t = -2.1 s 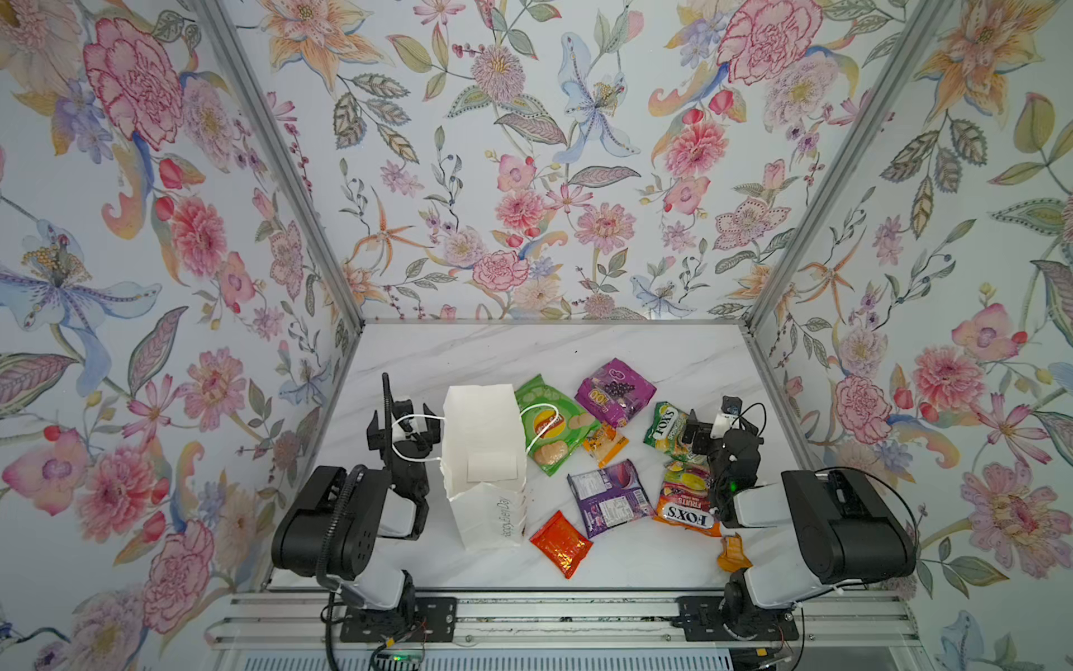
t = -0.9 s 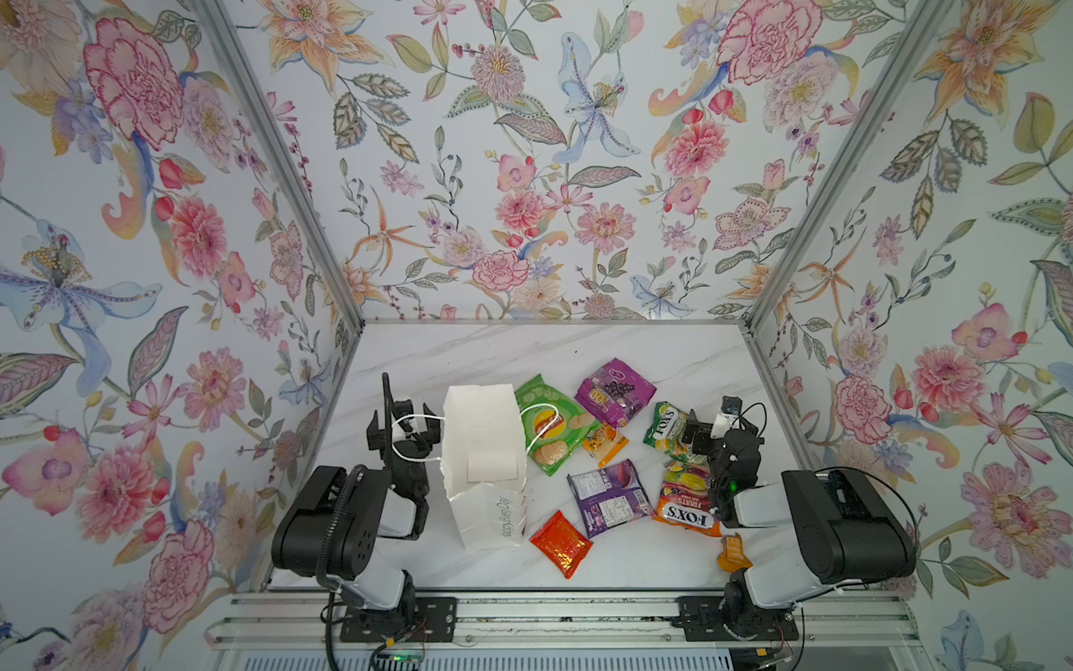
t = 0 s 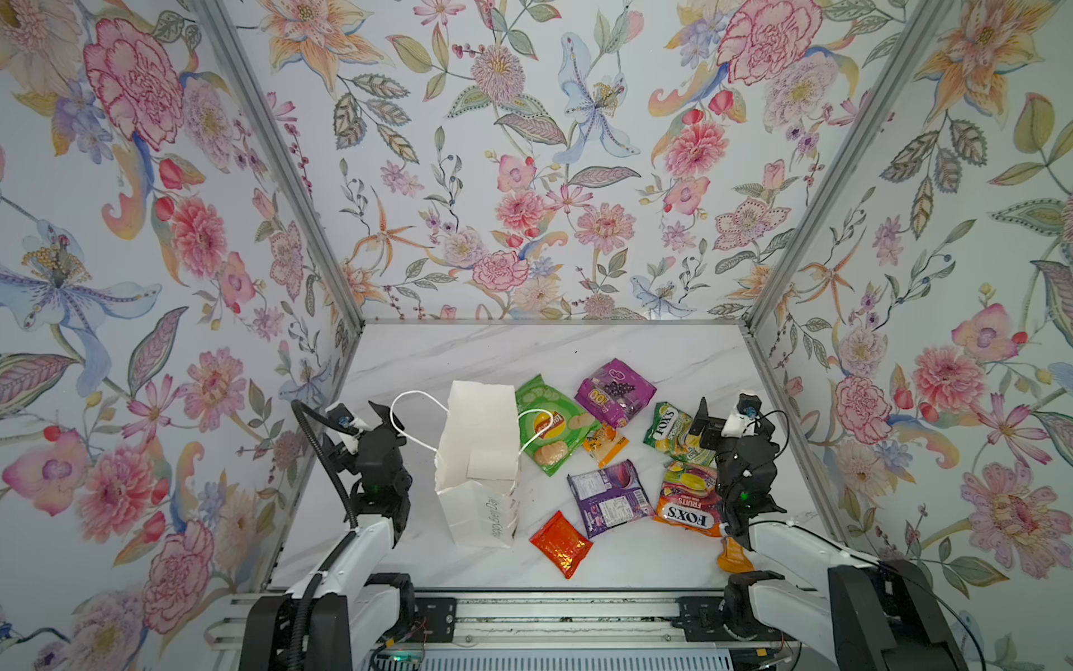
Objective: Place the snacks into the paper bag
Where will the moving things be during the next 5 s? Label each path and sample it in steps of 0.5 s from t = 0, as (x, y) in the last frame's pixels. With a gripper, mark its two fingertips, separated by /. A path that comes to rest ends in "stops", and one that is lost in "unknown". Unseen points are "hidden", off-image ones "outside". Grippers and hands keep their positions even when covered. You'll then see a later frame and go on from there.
white paper bag: (478, 461) (474, 460) (474, 460) (474, 460) (474, 460) (474, 460) (477, 461) (457, 434) (429, 414) stops
robot's left gripper: (331, 436)/(369, 405) (324, 445)/(360, 409) (331, 401)/(375, 371) (407, 404)/(457, 392) (419, 427)/(462, 423) (442, 431)/(463, 432) (454, 433)/(456, 433) (424, 408)/(424, 408) (392, 389)/(392, 389) (398, 393)/(398, 393) (410, 395)/(410, 395)
robot's right gripper: (703, 400)/(751, 408) (741, 402)/(775, 426) (729, 392)/(756, 412) (682, 403)/(718, 415) (654, 415)/(696, 417) (655, 419)/(699, 421) (657, 418)/(701, 419) (643, 415)/(685, 420) (595, 419)/(630, 431) (561, 438)/(589, 451) (556, 435)/(580, 448)

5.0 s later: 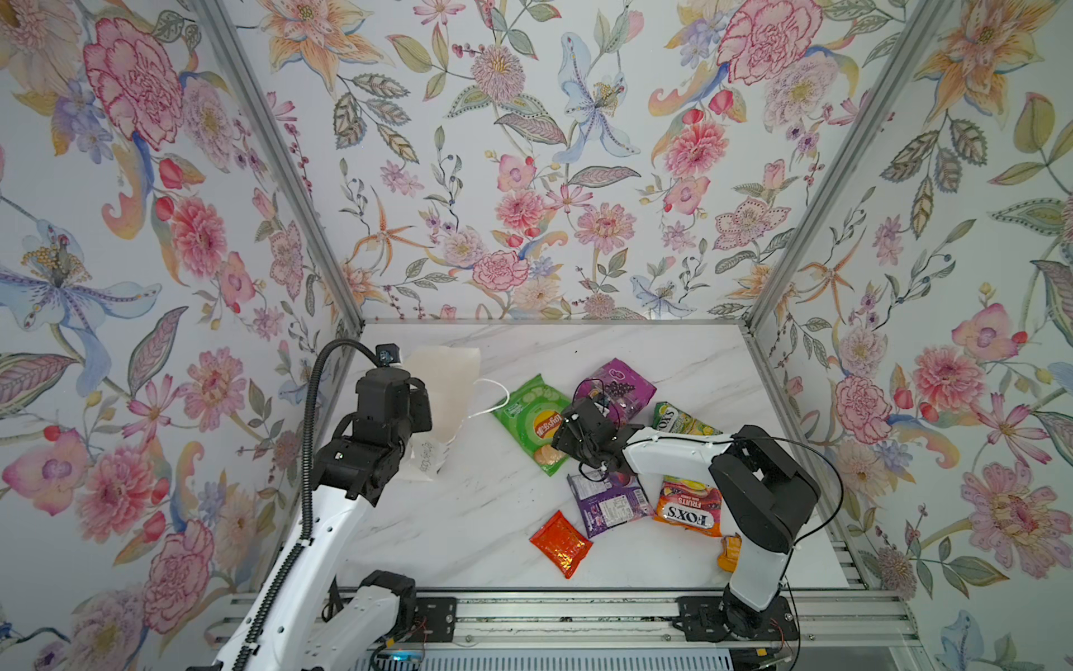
white paper bag: (431, 413) (433, 409) (432, 411) (431, 406) (441, 413) (464, 419) (483, 416) (505, 416) (517, 414) (519, 416) (525, 412)
green Lay's chips bag: (542, 423) (533, 419) (536, 421) (562, 414) (612, 412) (611, 394) (613, 342) (574, 348) (544, 381) (539, 401) (556, 395)
robot's left gripper: (410, 395)/(410, 395) (410, 392)/(410, 392) (412, 392)/(412, 392) (412, 379)/(412, 379) (423, 378)/(423, 378) (452, 382)/(452, 382) (469, 378)/(469, 378) (497, 381)/(497, 381) (504, 374)/(504, 374) stops
robot's right gripper: (556, 435)/(580, 447) (557, 436)/(569, 442) (562, 438)/(563, 438) (576, 412)/(577, 412) (604, 401)/(605, 401) (613, 383)/(614, 383) (618, 324)/(618, 324) (563, 328)/(564, 328) (538, 363)/(539, 362) (533, 385)/(534, 384) (554, 379)/(554, 379)

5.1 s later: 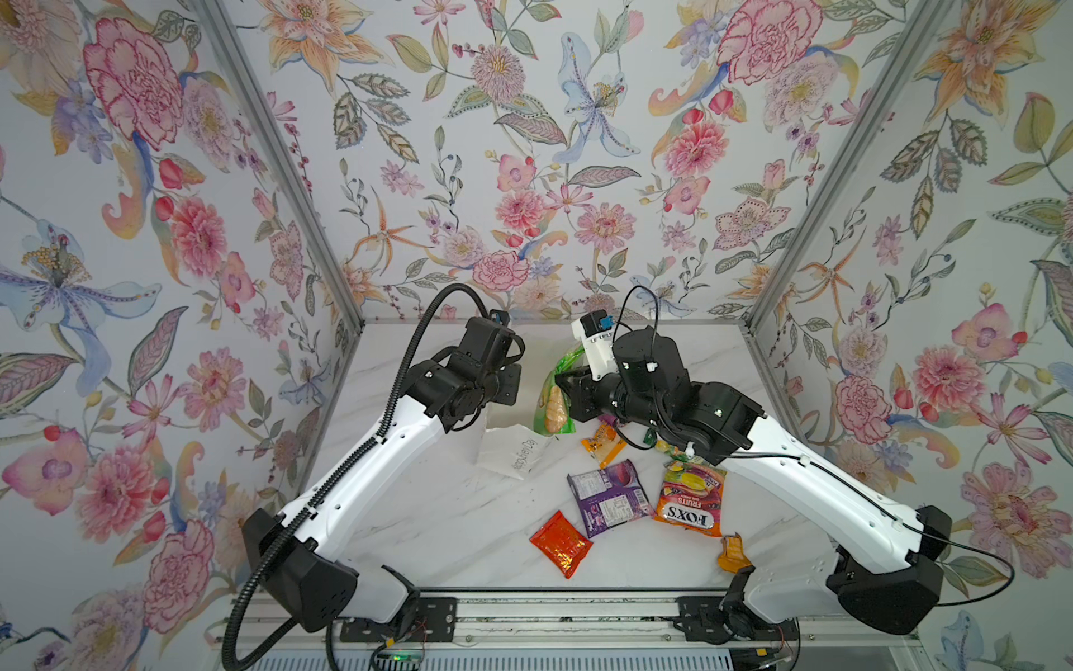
white paper bag: (526, 411) (527, 411) (531, 413) (530, 411) (524, 409) (507, 406) (476, 404) (467, 403) stops
green Lay's chips bag: (558, 394) (555, 406) (557, 416) (553, 417) (535, 413) (506, 407) (478, 403) (468, 403) (467, 408) (459, 409) (456, 409)
magenta grape candy pouch: hidden hidden hidden hidden hidden hidden (615, 393) (615, 393) (615, 393) (607, 392) (571, 399)
robot's left gripper: (505, 376)/(505, 376) (502, 377)/(502, 377) (516, 379)/(516, 379) (514, 379)/(514, 379) (509, 376)/(509, 376) (491, 370)/(491, 370) (453, 369)/(453, 369) (452, 371)/(452, 371) (450, 377)/(450, 377) (447, 388)/(447, 388) (445, 388)/(445, 388)
robot's right gripper: (556, 379)/(557, 379) (556, 397)/(557, 397) (557, 398)/(558, 398) (561, 395)/(564, 394) (557, 397)/(565, 396) (565, 383)/(583, 378) (619, 388)/(650, 383) (643, 422)/(674, 430) (633, 405)/(667, 422) (616, 379)/(651, 389) (559, 386)/(591, 380)

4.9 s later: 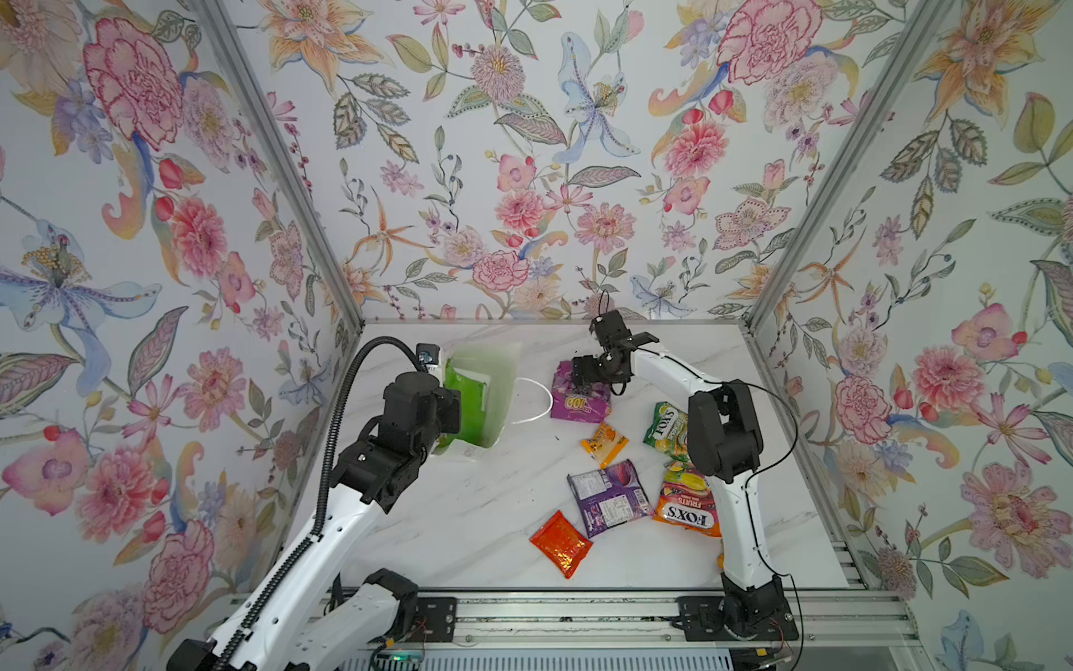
magenta grape candy pouch: (582, 391) (544, 422) (538, 432) (540, 428) (548, 416) (553, 419) (555, 419) (555, 419) (560, 419) (572, 421) (584, 422)
robot's right gripper: (573, 378)/(606, 376) (534, 421)/(566, 406) (527, 452)/(566, 442) (503, 456)/(542, 448) (543, 447)/(582, 443) (558, 429)/(588, 442) (561, 424)/(582, 449) (560, 426)/(575, 444) (572, 430)/(575, 434) (575, 432)/(577, 433) (588, 429)/(589, 430)

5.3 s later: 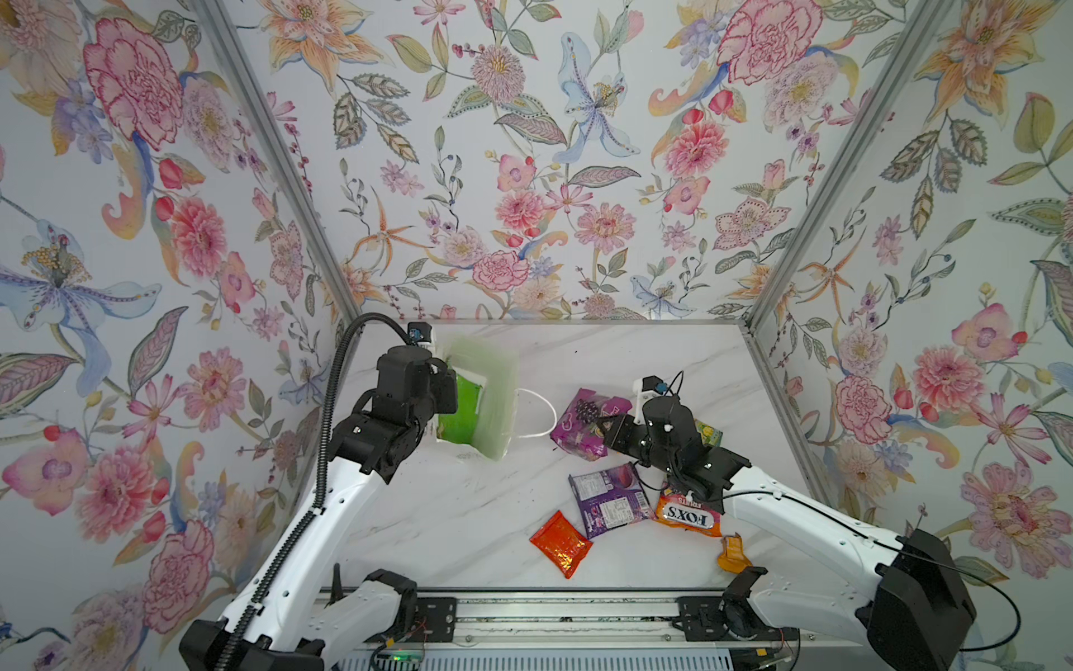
white paper bag: (459, 398) (477, 403) (490, 403) (495, 404) (497, 405) stops
green Lay's chips bag: (454, 408) (468, 411) (473, 412) (475, 413) stops
magenta grape candy pouch: (590, 423) (612, 411) (623, 386) (606, 364) (574, 367) (546, 381) (534, 389) (528, 394) (522, 399) (515, 408) (507, 419)
robot's left gripper: (443, 374)/(443, 374) (468, 377)/(468, 377) (471, 377)/(471, 377) (475, 378)/(475, 378) stops
robot's right gripper: (599, 421)/(601, 421) (625, 414)/(626, 415) (635, 388)/(637, 388) (617, 360)/(619, 359) (581, 369)/(583, 369) (556, 382)/(558, 381) (543, 387)/(545, 387) (534, 390)/(535, 389) (526, 388)/(528, 388) (515, 396)/(516, 395) (502, 401)/(510, 399)

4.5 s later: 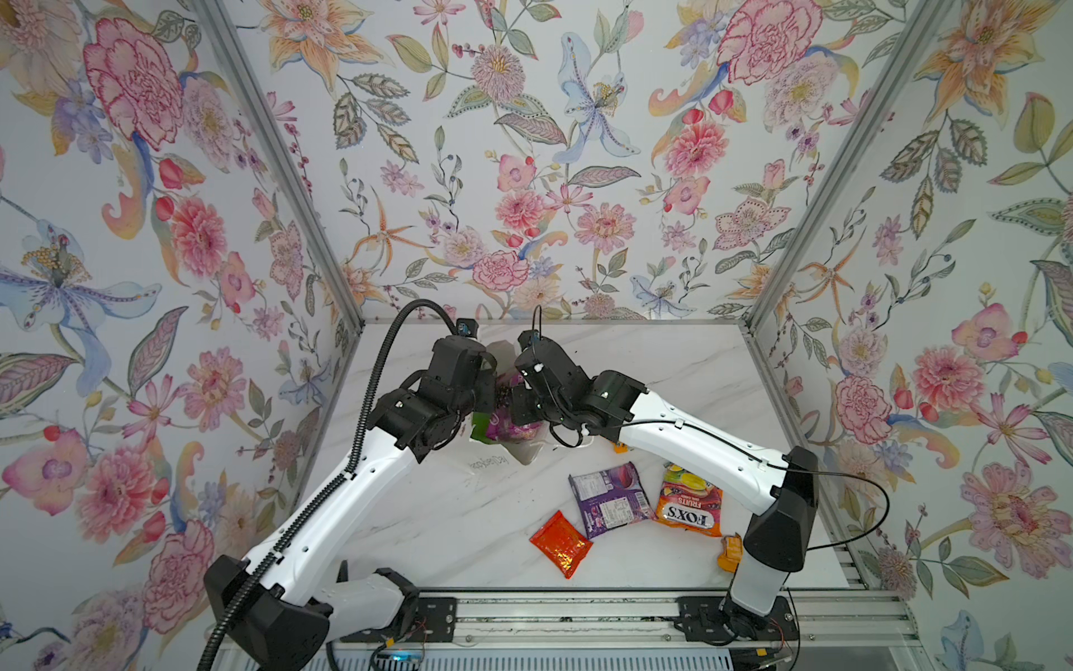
white paper bag: (501, 408) (504, 409) (505, 412) (505, 413) (505, 413) (505, 413) (505, 413) (502, 400) (525, 401) stops
green Lay's chips bag: (481, 416) (481, 416) hidden hidden hidden hidden hidden (490, 403) (504, 415) stops
robot's left gripper: (483, 378)/(483, 378) (483, 378)/(483, 378) (482, 381)/(482, 381) (482, 381)/(482, 381) (482, 381)/(482, 381) (482, 381)/(482, 381) (481, 381)/(481, 381) (475, 377)/(475, 377) (506, 384)/(506, 384) (499, 389)/(499, 389) (487, 392)/(487, 392)
robot's right gripper: (515, 396)/(516, 395) (502, 401)/(510, 399) (495, 383)/(518, 380) (546, 400)/(575, 395) (555, 434)/(585, 429) (549, 439)/(575, 436) (553, 442)/(563, 441) (537, 398)/(537, 398) (555, 387)/(556, 387) (551, 383)/(553, 383) (530, 380)/(549, 377)

